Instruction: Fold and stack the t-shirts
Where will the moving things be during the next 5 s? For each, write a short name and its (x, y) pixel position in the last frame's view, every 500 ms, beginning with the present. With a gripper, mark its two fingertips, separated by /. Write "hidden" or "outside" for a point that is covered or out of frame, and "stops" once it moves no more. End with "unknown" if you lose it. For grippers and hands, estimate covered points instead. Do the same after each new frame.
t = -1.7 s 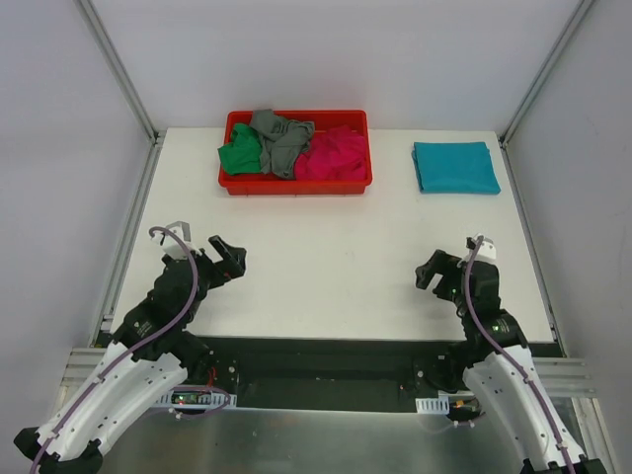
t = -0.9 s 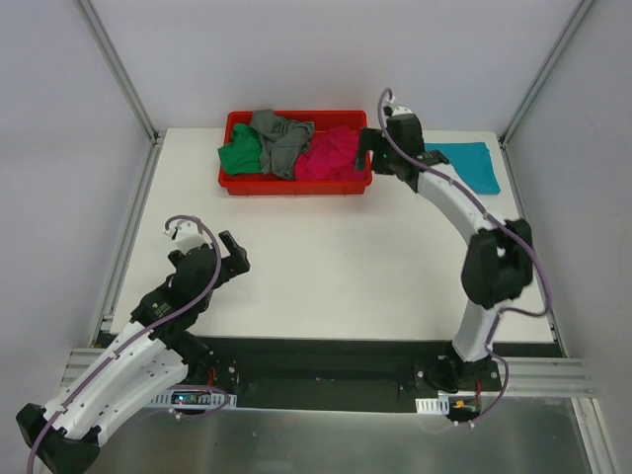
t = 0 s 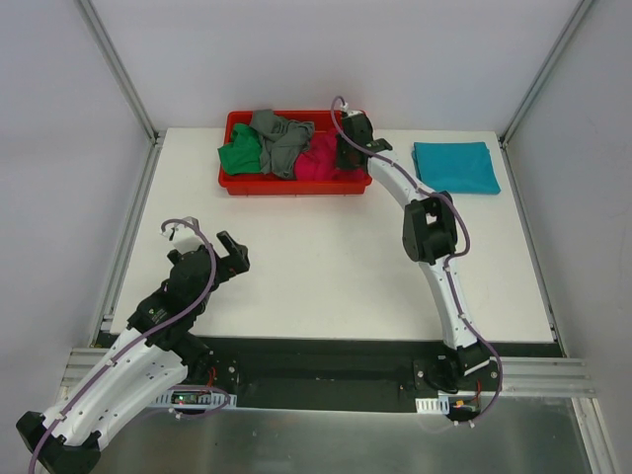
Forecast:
magenta t-shirt: (331, 157) (331, 134) (305, 159) (301, 214) (316, 251) (326, 267) (326, 267) (326, 267) (319, 270) (311, 273) (306, 275)
robot's left gripper: (212, 257)/(244, 247) (214, 258)/(245, 248) (219, 260)/(250, 251) (219, 260)/(249, 250) (221, 263)/(252, 252) (235, 253)/(263, 240) (256, 238)/(282, 227) (273, 245)/(294, 240) (276, 246)/(276, 246) (253, 257)/(253, 257) (250, 261)/(250, 261)
robot's right gripper: (339, 163)/(340, 163) (335, 121)/(335, 121) (306, 100)/(306, 100) (299, 127)/(299, 127) (397, 247)/(401, 246) (382, 252)/(415, 248) (373, 271)/(405, 264) (378, 276)/(410, 271) (375, 278)/(408, 272) (300, 279)/(329, 260) (284, 269)/(310, 255)

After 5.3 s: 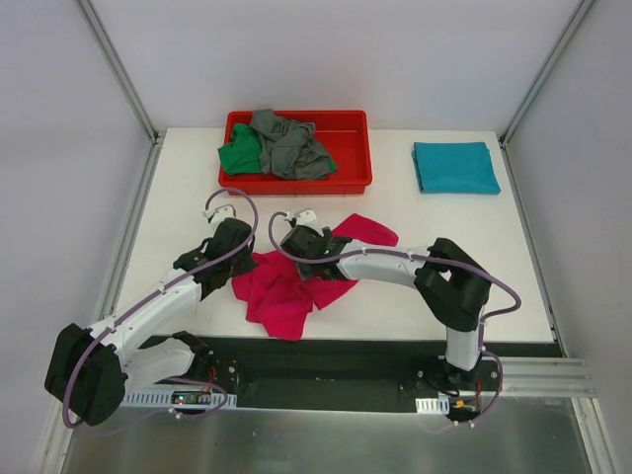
magenta t-shirt: (306, 275) (306, 273) (303, 273) (301, 262) (297, 278) (300, 294) (328, 307) (329, 314) (324, 308) (318, 301) (318, 300)
robot's left gripper: (250, 260)/(250, 260) (249, 261)/(249, 261) (243, 259)/(243, 259) (230, 208)/(230, 208) (165, 184)/(165, 184) (157, 164)/(157, 164) (254, 199)/(285, 201) (249, 239)/(280, 235) (244, 255)/(272, 245) (218, 249)/(245, 233) (211, 241)/(238, 225)
robot's right gripper: (309, 267)/(328, 258) (326, 256)/(328, 255) (377, 250)/(377, 250) (422, 202)/(422, 202) (492, 186)/(492, 186) (490, 187)/(490, 187) (416, 224)/(451, 228) (403, 241)/(436, 245) (389, 260)/(420, 265) (365, 233)/(392, 239) (369, 230)/(397, 235)

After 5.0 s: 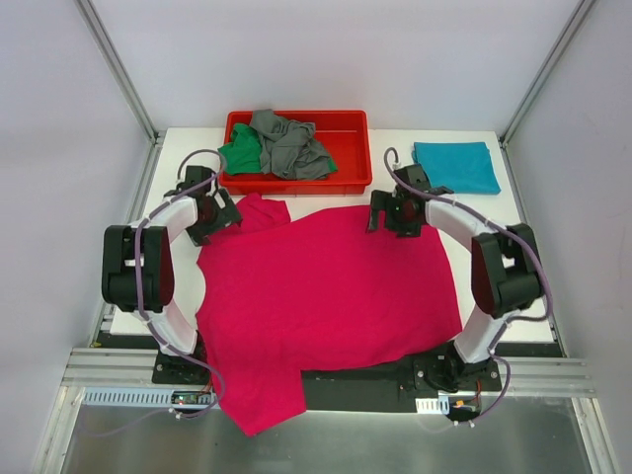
magenta t-shirt: (318, 300) (318, 299) (316, 293) (314, 282) (314, 282) (313, 282) stops
robot's left gripper: (211, 241)/(238, 225) (224, 261)/(251, 245) (225, 263)/(251, 247) (217, 248)/(243, 231) (215, 253)/(242, 235) (215, 268)/(241, 250) (215, 268)/(241, 250) (214, 268)/(240, 250) (214, 270)/(241, 252) stops
robot's right gripper: (368, 230)/(397, 235) (395, 271)/(426, 276) (394, 261)/(424, 267) (390, 252)/(419, 259) (416, 283)/(446, 298) (426, 311)/(432, 315) (406, 288)/(408, 289) (363, 263)/(378, 265) (383, 272)/(401, 275) (389, 276)/(390, 276) (434, 297)/(434, 297)

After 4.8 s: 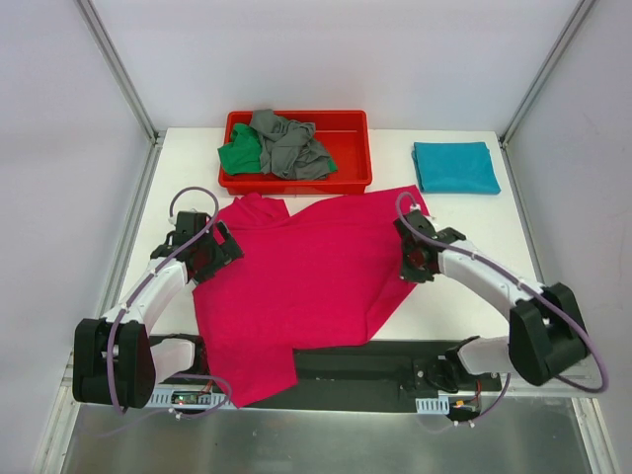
magenta t-shirt: (305, 280) (316, 282) (316, 282) (316, 270) (316, 265) (316, 266) (317, 264) (319, 260) (320, 258) stops
robot's left gripper: (215, 273)/(241, 255) (215, 274)/(242, 256) (219, 273)/(245, 256) (227, 244)/(252, 226) (227, 254)/(253, 237) (230, 295)/(256, 278) (241, 253)/(267, 238) (211, 284)/(238, 265) (206, 319)/(222, 303) (210, 318)/(218, 310) (220, 300)/(220, 300)
robot's right gripper: (410, 280)/(410, 280) (457, 316)/(457, 316) (455, 317)/(456, 317) (450, 308)/(450, 308) (445, 301)/(445, 301) (440, 302)/(440, 302) (442, 300)/(442, 300) (439, 298)/(440, 298) stops

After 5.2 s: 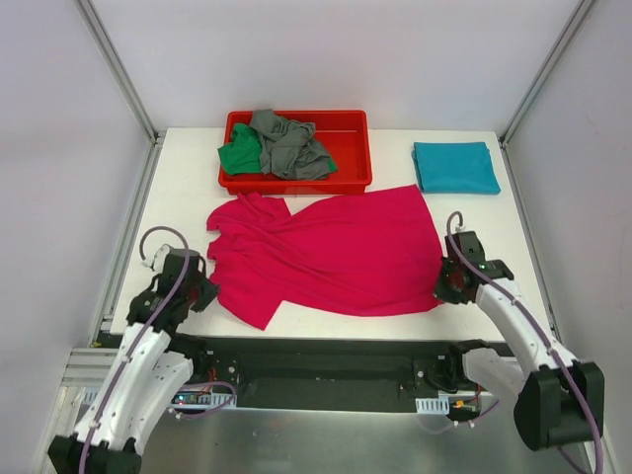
magenta t-shirt: (324, 257) (324, 261) (322, 272) (323, 271) (323, 265) (323, 262) (323, 262) (323, 262) (323, 262) (323, 265) (322, 273)
robot's left gripper: (217, 289)/(217, 289) (205, 290)/(205, 290) (199, 304)/(199, 304) (199, 300)/(199, 300) (207, 266)/(207, 266) (214, 243)/(214, 243) (223, 243)/(223, 243) (214, 243)/(233, 228) (214, 260)/(239, 238) (221, 290)/(245, 269) (213, 311)/(237, 288)
robot's right gripper: (438, 296)/(438, 296) (448, 301)/(448, 301) (453, 319)/(453, 319) (459, 319)/(459, 319) (459, 298)/(459, 298) (451, 279)/(451, 279) (443, 270)/(444, 271) (436, 256)/(449, 262) (413, 257)/(443, 269) (400, 277)/(428, 289) (405, 295)/(433, 309)

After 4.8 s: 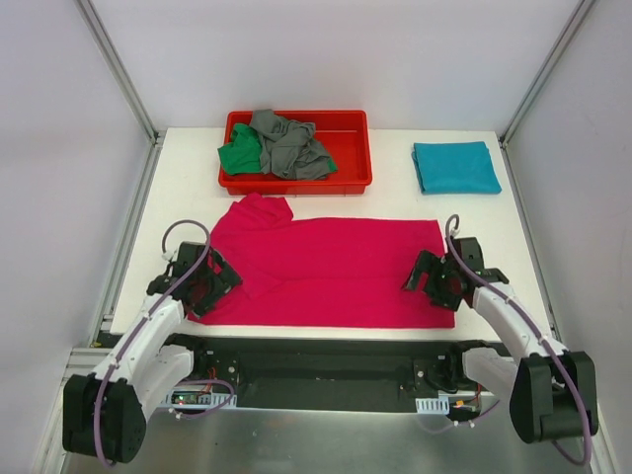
robot's left gripper: (214, 305)/(239, 283) (213, 314)/(236, 290) (239, 300)/(254, 286) (248, 301)/(254, 296) (251, 303)/(255, 300) (256, 296)/(256, 296) (268, 268)/(268, 268) (279, 261)/(279, 261) (267, 258)/(296, 253) (246, 283)/(275, 273) (236, 296)/(264, 281)
robot's right gripper: (403, 288)/(431, 301) (408, 300)/(437, 314) (407, 289)/(435, 299) (407, 292)/(435, 302) (407, 292)/(436, 302) (408, 292)/(437, 302) (408, 293)/(437, 303) (409, 293)/(438, 303) (411, 293)/(441, 303) (409, 295)/(439, 304) (407, 298)/(436, 309)

